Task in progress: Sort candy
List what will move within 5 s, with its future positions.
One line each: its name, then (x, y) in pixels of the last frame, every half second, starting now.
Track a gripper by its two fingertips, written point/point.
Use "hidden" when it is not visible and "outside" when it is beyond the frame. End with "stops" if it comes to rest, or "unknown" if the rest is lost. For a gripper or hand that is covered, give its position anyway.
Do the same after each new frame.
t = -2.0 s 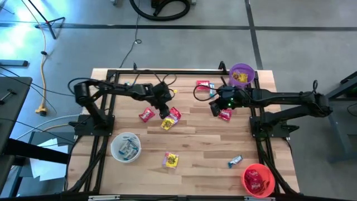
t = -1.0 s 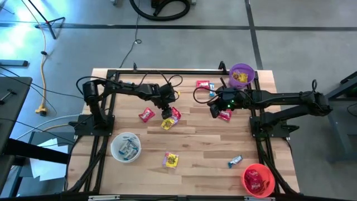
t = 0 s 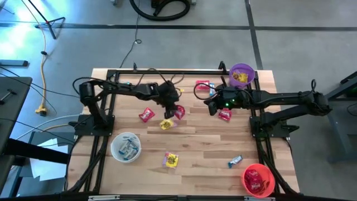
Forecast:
red candy packet: (179, 112) (186, 103) (190, 105) (195, 106) (223, 136) (247, 161) (251, 170) (254, 178) stops
robot's left gripper: (177, 109)/(177, 109) (185, 101)/(185, 101) (189, 102)/(189, 102) (188, 100)/(188, 102) (185, 94)/(185, 97) (183, 97)/(183, 100) (182, 98)/(183, 100) (180, 99)/(180, 102) (165, 112)/(165, 114) (149, 113)/(150, 119) (131, 91)/(137, 93)
robot's right gripper: (204, 102)/(204, 102) (191, 104)/(195, 102) (190, 102)/(192, 101) (194, 103)/(195, 103) (215, 122)/(215, 122) (250, 161)/(250, 161) (260, 171)/(260, 171) (256, 179)/(257, 177) (262, 172)/(266, 166) (249, 151)/(252, 145) (242, 144)/(246, 138)

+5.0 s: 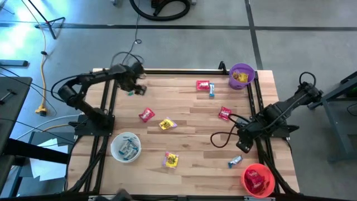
blue and white candy bar: (128, 89) (128, 89) (128, 89) (129, 89) (130, 88) (137, 90) (147, 91) (144, 113) (118, 148) (125, 149) (129, 148)
robot's left gripper: (131, 91)/(137, 93) (127, 85)/(134, 85) (127, 86)/(134, 86) (126, 86)/(133, 86) (127, 87)/(133, 87) (139, 89)/(139, 90) (149, 90)/(149, 90) (144, 114)/(144, 114) (120, 144)/(120, 144) (124, 142)/(124, 142) (126, 144)/(128, 148)
robot's right gripper: (242, 144)/(246, 138) (240, 142)/(244, 136) (240, 142)/(244, 136) (241, 137)/(243, 130) (231, 120)/(234, 114) (224, 108)/(228, 102) (224, 107)/(227, 101) (223, 107)/(226, 100) (221, 107)/(224, 101) stops

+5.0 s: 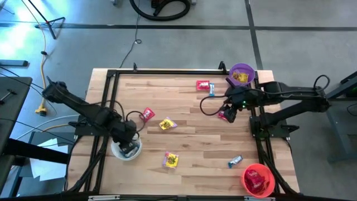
yellow candy packet: (168, 124) (168, 124) (168, 124) (171, 121) (175, 117) (176, 116) (178, 113) (181, 110) (184, 102) (187, 93) (188, 91)
robot's left gripper: (126, 144)/(128, 147) (151, 124)/(151, 124) (162, 124)/(161, 128) (163, 124)/(162, 129) (174, 118)/(174, 118) (172, 117)/(172, 121) (173, 114)/(173, 121) (175, 113)/(175, 114) (180, 102)/(180, 102) (184, 98)/(184, 98) (182, 102)/(182, 102)
robot's right gripper: (220, 109)/(224, 103) (208, 110)/(212, 104) (210, 105)/(214, 100) (210, 104)/(214, 99) (204, 104)/(208, 99) (200, 101)/(202, 95) (199, 96)/(203, 90) (199, 96)/(203, 90) (195, 93)/(199, 87) (191, 94)/(194, 88) (187, 97)/(188, 90)

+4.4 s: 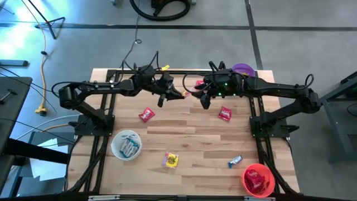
yellow candy packet: (186, 93) (188, 92) (190, 90) (195, 88) (214, 83) (233, 78) hidden hidden hidden hidden (240, 77)
robot's left gripper: (184, 97)/(184, 97) (182, 102)/(182, 102) (183, 98)/(183, 99) (182, 89)/(181, 91) (182, 90)/(182, 94) (180, 90)/(180, 93) (172, 96)/(173, 98) stops
robot's right gripper: (192, 94)/(195, 88) (188, 95)/(189, 88) (183, 96)/(183, 94) (194, 80)/(194, 80) (237, 66)/(237, 66) (239, 68)/(240, 68) (235, 72)/(243, 69) (221, 108)/(228, 107) (221, 112)/(228, 113) (221, 110)/(223, 110) (214, 114)/(215, 114)

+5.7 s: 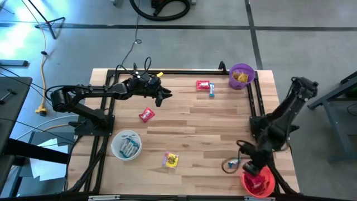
blue and white candy bar: (212, 90) (212, 90) (212, 90) (212, 90) (212, 90) hidden hidden (200, 91) (187, 96) (184, 97) (181, 98)
robot's left gripper: (171, 92)/(172, 95) (171, 92)/(172, 94) (167, 87)/(168, 89) (162, 89)/(162, 89) (163, 93)/(163, 93) (164, 94)/(164, 94) (164, 95)/(164, 95) (167, 95)/(167, 95) (176, 94)/(178, 92) (178, 94)/(179, 92) (178, 91)/(178, 91)
robot's right gripper: (253, 174)/(253, 174) (259, 177)/(261, 175) (251, 148)/(255, 146) (226, 108)/(227, 108) (213, 92)/(218, 91) (208, 94)/(214, 94) (209, 92)/(210, 92) (200, 94)/(201, 94) (187, 101)/(187, 100) (184, 102)/(184, 101) (184, 103)/(184, 102)

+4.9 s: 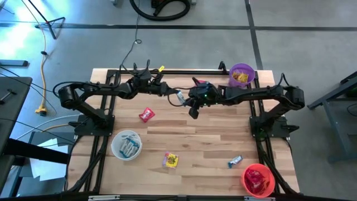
blue and white candy bar: (181, 98) (181, 98) (180, 99) (180, 98) (180, 97) (180, 96) (180, 96) (176, 98) (155, 114) (126, 143) (127, 146)
robot's left gripper: (178, 91)/(178, 91) (179, 91)/(179, 91) (178, 93)/(179, 93) (178, 91)/(178, 90) (179, 94)/(180, 94) (179, 96)/(180, 96) (179, 93)/(180, 93) (178, 88)/(178, 88) (155, 109)/(155, 109) (127, 140)/(127, 140) (131, 137)/(132, 138)
robot's right gripper: (184, 103)/(184, 102) (183, 103)/(183, 101) (182, 102)/(182, 102) (182, 102)/(183, 102) (182, 102)/(183, 102) (182, 102)/(182, 101) (182, 102)/(182, 101) (181, 103)/(183, 99) (188, 99)/(191, 94) (190, 94)/(193, 89) (191, 91)/(194, 87)

